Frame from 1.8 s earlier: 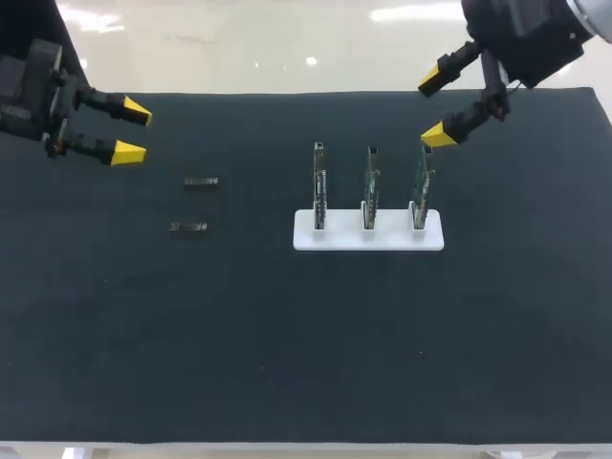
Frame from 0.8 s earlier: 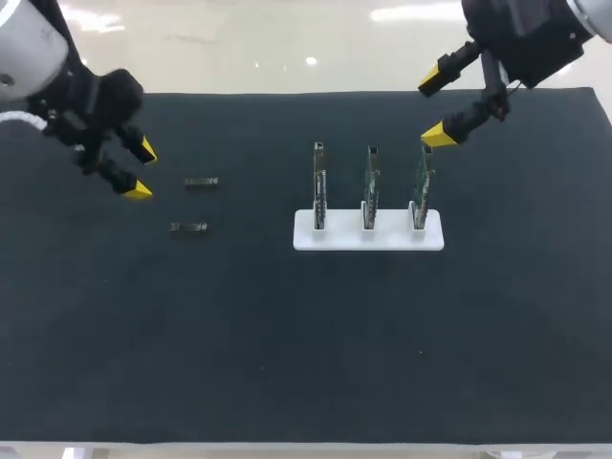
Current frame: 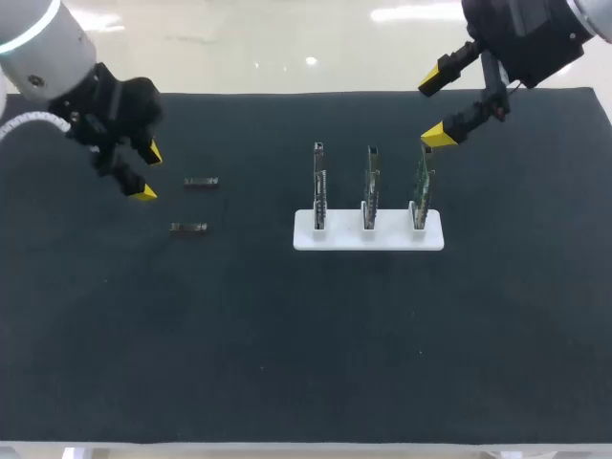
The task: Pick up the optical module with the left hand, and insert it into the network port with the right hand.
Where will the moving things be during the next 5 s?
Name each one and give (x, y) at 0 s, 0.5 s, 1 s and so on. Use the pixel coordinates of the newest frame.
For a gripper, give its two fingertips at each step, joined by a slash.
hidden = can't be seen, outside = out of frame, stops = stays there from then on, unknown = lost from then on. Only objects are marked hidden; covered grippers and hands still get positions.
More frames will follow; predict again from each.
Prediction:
small metal optical module: (188, 228) (188, 228) (188, 228) (188, 228) (188, 228) (188, 228) (188, 228) (189, 226) (191, 215) (186, 184) (166, 144)
robot's left gripper: (156, 158)/(149, 202) (171, 176)/(167, 218) (172, 189)/(167, 227) (175, 201)/(168, 239) (178, 203)/(172, 241) (180, 207)/(174, 245) (181, 213)/(176, 241) (180, 219)/(177, 239) (183, 216)/(181, 232) (183, 183)/(177, 200) (163, 139)/(154, 157)

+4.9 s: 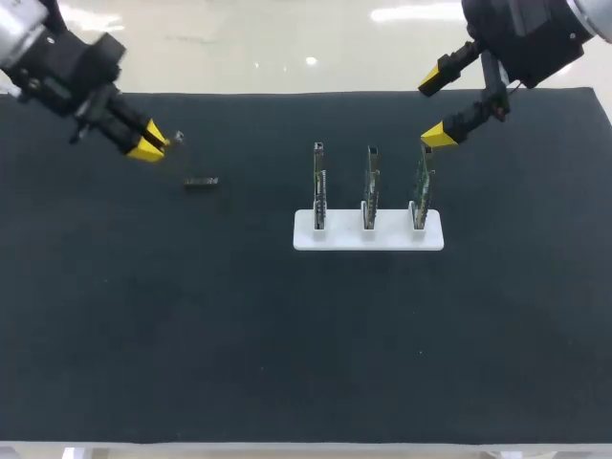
small metal optical module: (168, 146) (152, 127) (140, 110) (140, 108) (151, 106) (204, 108) (246, 111) (270, 117) (274, 119) stops
robot's left gripper: (165, 144)/(157, 162) (159, 124)/(151, 145) (144, 106)/(137, 128) (141, 109)/(135, 132) (157, 104)/(151, 126) (213, 103)/(209, 125) (257, 112)/(253, 133) (279, 118)/(274, 140) stops
robot's right gripper: (428, 140)/(425, 93) (428, 140)/(425, 93) (428, 140)/(425, 93) (428, 140)/(425, 93) (428, 140)/(425, 93) (428, 140)/(425, 93) (428, 140)/(425, 93) (428, 140)/(425, 93) (428, 140)/(425, 93) (411, 128)/(407, 84) (348, 111)/(356, 73)

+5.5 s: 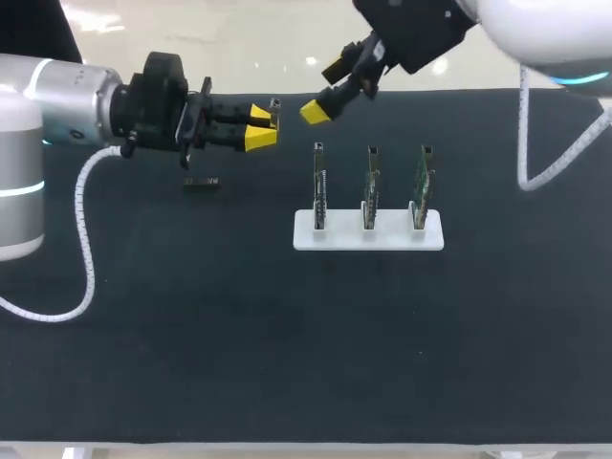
robot's left gripper: (279, 118)/(274, 139) (279, 118)/(274, 139) (279, 118)/(274, 139) (279, 118)/(274, 139) (279, 118)/(274, 139) (279, 118)/(274, 139) (279, 119)/(274, 140) (278, 119)/(274, 140) (280, 110)/(273, 149) (281, 105)/(271, 155) (281, 105)/(271, 155)
robot's right gripper: (309, 117)/(329, 81) (284, 128)/(303, 85) (274, 126)/(289, 81) (270, 121)/(279, 96) (272, 117)/(279, 95) (269, 114)/(275, 99) stops

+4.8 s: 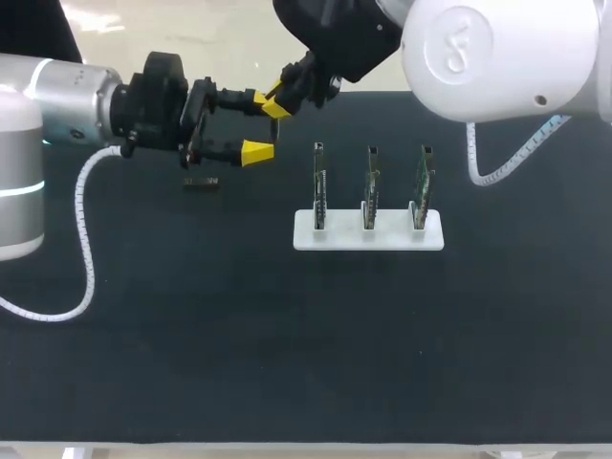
small metal optical module: (274, 120) (295, 116) (318, 111) (342, 108) (362, 110) (375, 116) (377, 123) (377, 130) (376, 135) (375, 141) (373, 159)
robot's left gripper: (281, 105)/(271, 155) (281, 105)/(271, 155) (281, 104)/(271, 154) (257, 105)/(250, 154) (236, 104)/(229, 153) (227, 100)/(219, 147) stops
robot's right gripper: (271, 111)/(273, 103) (283, 110)/(285, 102) (319, 102)/(320, 95) (341, 98)/(341, 91) (361, 102)/(360, 96) (376, 107)/(375, 100) (373, 119)/(372, 113) (376, 125)/(375, 118) (376, 127)/(375, 120) (376, 132)/(375, 125) (376, 133)/(373, 112)

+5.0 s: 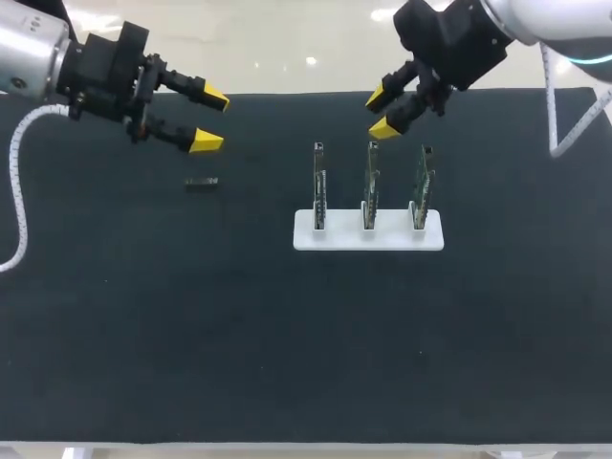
robot's right gripper: (376, 133)/(373, 112) (380, 114)/(377, 89) (375, 121)/(375, 121) (377, 141)/(376, 140) (376, 148)/(376, 147) (375, 146)/(375, 145) (373, 141)/(373, 141) (372, 147)/(372, 147) (372, 149)/(372, 148) (379, 130)/(379, 129) (424, 111)/(424, 110)

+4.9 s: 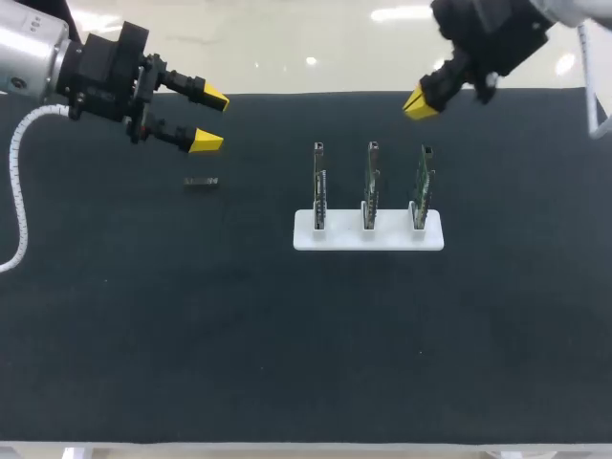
robot's left gripper: (226, 100)/(219, 148) (226, 100)/(219, 148) (226, 100)/(219, 148) (226, 100)/(219, 148) (225, 100)/(218, 148) (178, 116)/(170, 161) (158, 118)/(148, 160) (163, 133)/(156, 171) (182, 151)/(175, 186) (186, 159)/(180, 192) (190, 160)/(184, 193)
robot's right gripper: (412, 114)/(411, 113) (483, 105)/(483, 104) (515, 105)/(514, 104) (519, 117)/(509, 86) (522, 125)/(506, 79) stops

